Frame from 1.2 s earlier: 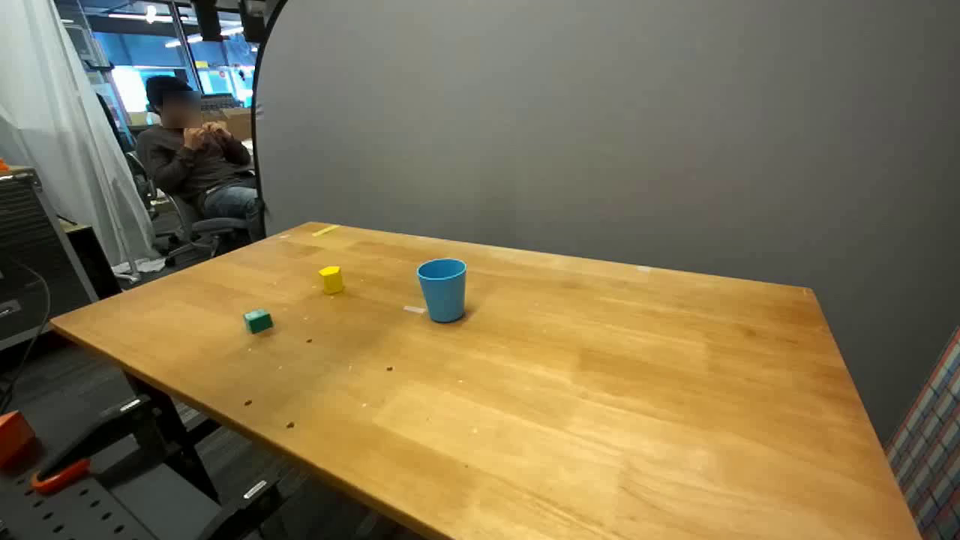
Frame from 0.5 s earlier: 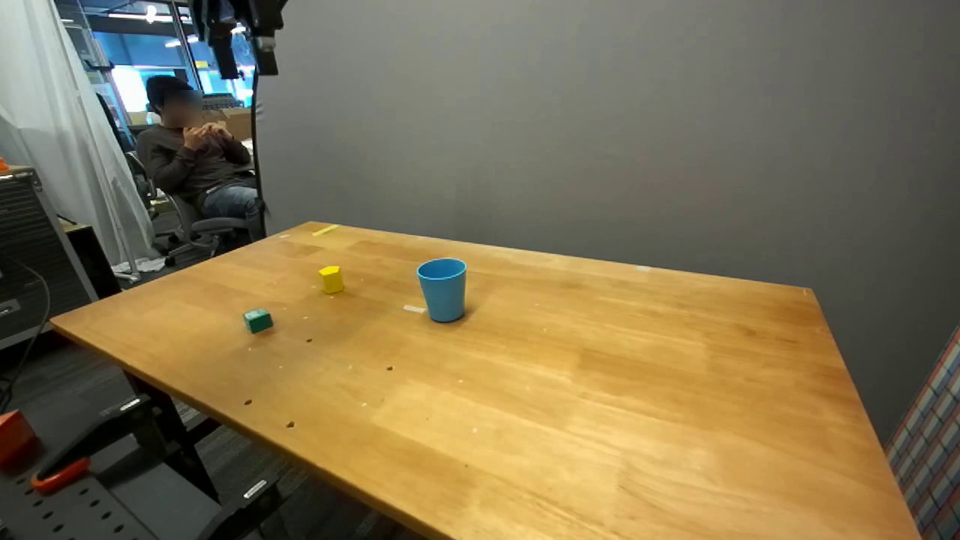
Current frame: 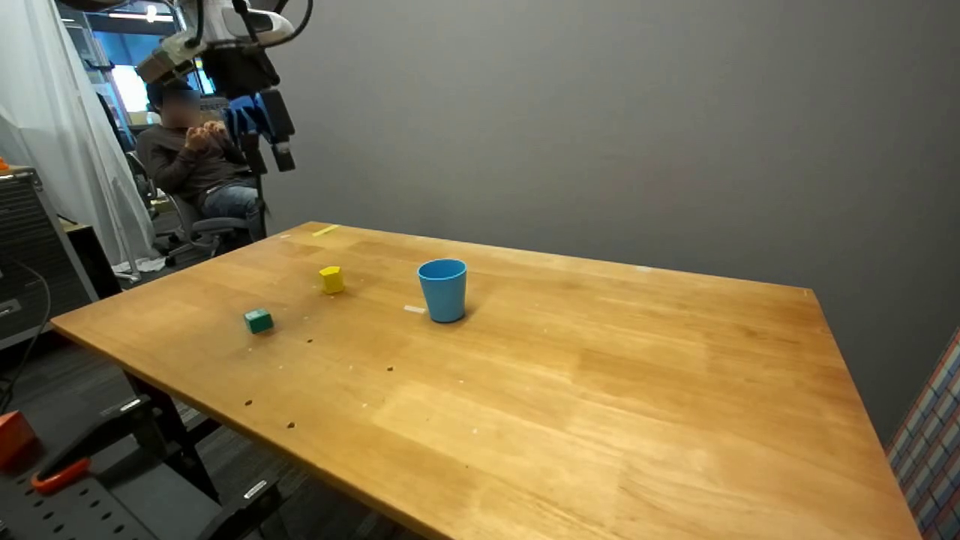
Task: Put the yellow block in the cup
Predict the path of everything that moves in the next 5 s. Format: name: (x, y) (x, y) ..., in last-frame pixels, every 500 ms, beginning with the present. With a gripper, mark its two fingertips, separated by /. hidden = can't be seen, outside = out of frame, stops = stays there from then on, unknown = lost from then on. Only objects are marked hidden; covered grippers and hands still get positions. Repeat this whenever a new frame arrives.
yellow block: (331, 279) (331, 279) (331, 279) (331, 279) (331, 278) (343, 269) (376, 244) (410, 219) hidden hidden hidden
gripper: (289, 171)/(264, 175) (316, 228)/(293, 226) (321, 251)/(302, 242) (327, 270)/(308, 261) (345, 284)/(327, 280) (355, 273)/(345, 272) (400, 181)/(394, 185) (433, 182)/(432, 187) (447, 239)/(448, 243) (449, 259)/(450, 262) (424, 200)/(422, 200)

